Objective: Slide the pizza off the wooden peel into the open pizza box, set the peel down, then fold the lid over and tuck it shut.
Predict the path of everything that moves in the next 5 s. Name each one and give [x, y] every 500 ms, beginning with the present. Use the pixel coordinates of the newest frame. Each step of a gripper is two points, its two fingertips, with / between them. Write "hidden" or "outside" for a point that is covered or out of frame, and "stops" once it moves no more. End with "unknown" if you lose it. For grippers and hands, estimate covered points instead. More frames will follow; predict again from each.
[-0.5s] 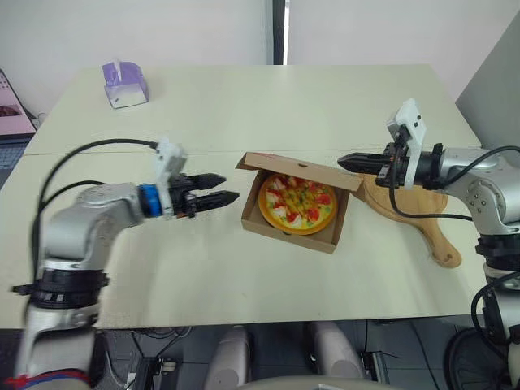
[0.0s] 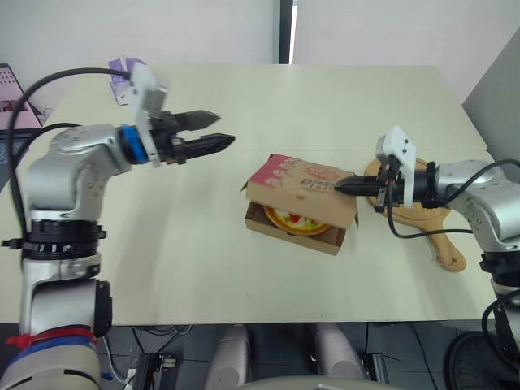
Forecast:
left gripper: [220, 118]/[236, 138] [244, 148]/[253, 160] [268, 178]/[270, 182] [275, 184]/[276, 187] [275, 184]/[276, 188] [274, 187]/[275, 190] [276, 195]/[277, 199] [276, 196]/[277, 200] [275, 196]/[275, 199] stops
right gripper: [335, 184]/[334, 188] [340, 201]/[339, 204] [344, 217]/[344, 220] [347, 213]/[345, 222] [357, 188]/[345, 225] [327, 195]/[316, 235] [333, 188]/[321, 228] [343, 190]/[329, 226] [336, 201]/[327, 224] [330, 211]/[325, 223] [324, 219]/[323, 222]

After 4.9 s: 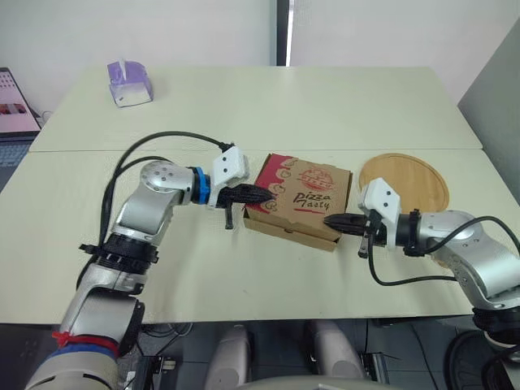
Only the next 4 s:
cardboard pizza box: [297, 202] [300, 202] [303, 202] [306, 202] [305, 203] [305, 203] [303, 210] stops
left gripper: [272, 194]/[273, 197] [266, 198]/[267, 201] [260, 202]/[261, 204] [254, 206]/[255, 208] [263, 208]/[264, 211] [245, 196]/[246, 198] [251, 219]/[252, 222] [222, 223]/[224, 226] [155, 226]/[156, 229]
right gripper: [324, 219]/[323, 222] [323, 219]/[322, 223] [322, 220]/[321, 223] [321, 221]/[320, 224] [320, 224]/[319, 226] [358, 201]/[358, 204] [352, 211]/[351, 214] [367, 203]/[366, 205] [424, 206]/[423, 209]

